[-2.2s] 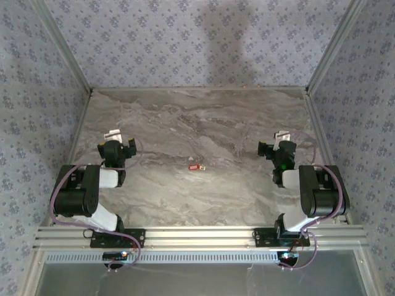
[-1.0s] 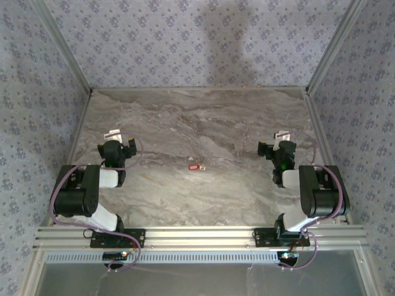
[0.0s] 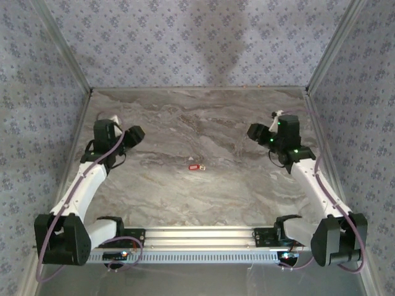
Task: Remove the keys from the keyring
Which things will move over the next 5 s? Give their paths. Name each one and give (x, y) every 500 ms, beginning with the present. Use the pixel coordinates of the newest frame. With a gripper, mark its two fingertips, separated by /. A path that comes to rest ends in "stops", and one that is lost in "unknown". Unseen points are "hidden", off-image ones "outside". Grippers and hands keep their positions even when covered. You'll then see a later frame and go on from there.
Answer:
key on ring with red tag: (196, 167) (196, 167) (196, 167) (197, 168) (198, 169) (199, 169) (199, 169) (199, 169) (199, 168) (198, 155) (197, 144)
robot's left gripper: (132, 137)/(141, 131) (156, 162)/(164, 158) (156, 168)/(164, 163) (155, 169)/(164, 164) (155, 169)/(163, 165) (154, 169)/(163, 164) (154, 169)/(163, 164) (154, 169)/(163, 164) (154, 170)/(162, 165) (154, 162)/(163, 158) (161, 144)/(171, 143)
robot's right gripper: (250, 129)/(259, 134) (215, 158)/(224, 159) (200, 161)/(207, 161) (196, 164)/(201, 163) (195, 166)/(201, 165) (197, 168)/(204, 165) (198, 168)/(206, 164) (200, 169)/(205, 166) (202, 169)/(203, 168) (199, 152)/(199, 152) (197, 137)/(197, 137)

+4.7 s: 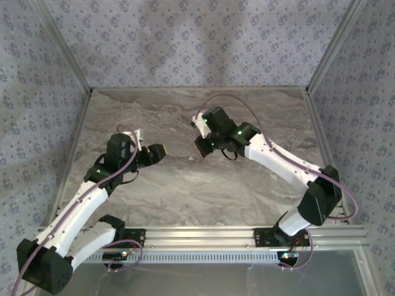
key on ring with red tag: (198, 147) (196, 141) (195, 140) (195, 139) (197, 141) (199, 136) (197, 138) (199, 139) (199, 139) (200, 136) (200, 134)
robot's left gripper: (156, 153)/(165, 149) (168, 141)/(178, 143) (186, 138)/(193, 150) (197, 140)/(201, 148) (197, 146)/(198, 149) (193, 141)/(196, 147) (199, 138)/(203, 149) (201, 141)/(203, 146) (199, 145)/(200, 145) (197, 141)/(197, 142) (200, 139)/(200, 139)
robot's right gripper: (198, 144)/(198, 144) (197, 136)/(197, 135) (196, 138)/(196, 137) (196, 136)/(196, 136) (198, 133)/(199, 133) (200, 132)/(201, 131) (199, 132)/(200, 131) (200, 132)/(201, 131) (201, 133)/(201, 132) (205, 134)/(210, 129) (216, 138)/(222, 134)

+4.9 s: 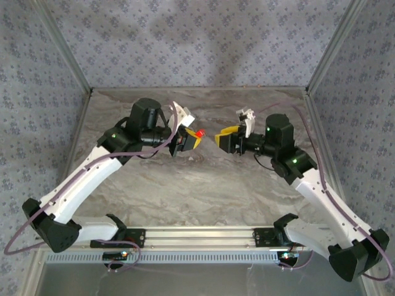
key on ring with red tag: (200, 134) (201, 133) (203, 132) (204, 130) (204, 130) (202, 130) (201, 130) (202, 130) (203, 129) stops
robot's left gripper: (200, 140)/(200, 140) (201, 137)/(201, 137) (203, 137)/(203, 138) (204, 136)/(204, 136) (205, 135)/(205, 136) (203, 137)/(203, 137) (202, 137)/(202, 137) (202, 135)/(202, 136) stops
robot's right gripper: (216, 137)/(222, 132) (216, 137)/(222, 129) (209, 144)/(211, 131) (203, 148)/(204, 137) (202, 141)/(203, 134) (204, 135)/(204, 134) (204, 138)/(206, 133) (203, 145)/(206, 129) (201, 145)/(203, 130) (202, 139)/(202, 135) (204, 135)/(204, 135)

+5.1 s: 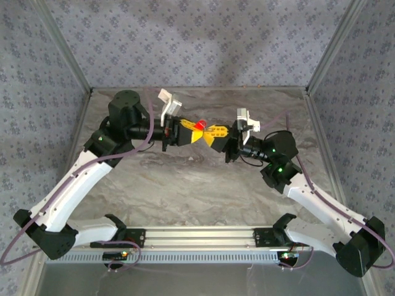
key on ring with red tag: (201, 126) (199, 131) (198, 136) (194, 144) (192, 152) stops
robot's left gripper: (202, 133)/(202, 133) (198, 138)/(199, 139) (186, 147)/(191, 151) (183, 145)/(189, 153) (188, 146)/(192, 153) (190, 148)/(192, 151) (192, 150)/(192, 151) (186, 150)/(186, 150) (178, 152)/(184, 160) (178, 145)/(186, 157) (185, 140)/(194, 156)
robot's right gripper: (204, 133)/(204, 133) (205, 127)/(205, 126) (199, 136)/(199, 136) (196, 143)/(196, 143) (196, 150)/(196, 150) (195, 152)/(195, 152) (196, 152)/(196, 152) (193, 151)/(193, 151) (193, 148)/(193, 147) (193, 149)/(193, 149) (191, 150)/(191, 150)

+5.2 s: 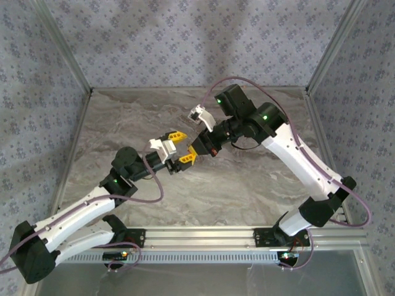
key on ring with red tag: (189, 152) (188, 150) (189, 144) (190, 142) (192, 141) (196, 137) (198, 138) (199, 143) (198, 145) (199, 146) (200, 148)
robot's left gripper: (187, 137)/(196, 152) (191, 135)/(197, 148) (194, 139)/(196, 144) (194, 137)/(196, 141) (197, 138)/(197, 139) (198, 136)/(198, 137) (202, 137)/(203, 138) (202, 142)/(202, 143) (201, 145)/(201, 146) (199, 142)/(201, 146) (190, 143)/(196, 155)
robot's right gripper: (190, 150)/(191, 150) (190, 150)/(190, 150) (192, 149)/(192, 148) (193, 147)/(193, 147) (195, 145)/(196, 145) (200, 142)/(201, 141) (205, 141)/(205, 141) (203, 148)/(204, 148) (202, 151)/(202, 151) (201, 146)/(201, 145) (201, 142)/(201, 142)

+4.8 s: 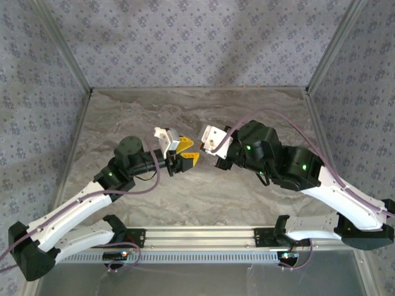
key on ring with red tag: (202, 147) (198, 148) (196, 149) (196, 147) (196, 145) (196, 142) (196, 140) (200, 137) (201, 142) (200, 143) (199, 145)
robot's left gripper: (193, 143)/(199, 154) (190, 144)/(196, 159) (194, 138)/(202, 155) (198, 134)/(204, 149) (199, 135)/(203, 145) (200, 138)/(201, 141) (200, 138)/(200, 139) (202, 136)/(202, 136) (204, 140)/(204, 141) (204, 142)/(204, 143) (202, 143)/(202, 144)
robot's right gripper: (203, 141)/(203, 140) (200, 145)/(200, 144) (197, 146)/(198, 145) (198, 143)/(198, 143) (198, 142)/(198, 142) (200, 142)/(200, 142) (201, 143)/(201, 143) (205, 140)/(205, 140) (207, 146)/(207, 146) (206, 149)/(206, 149) (203, 150)/(203, 149)

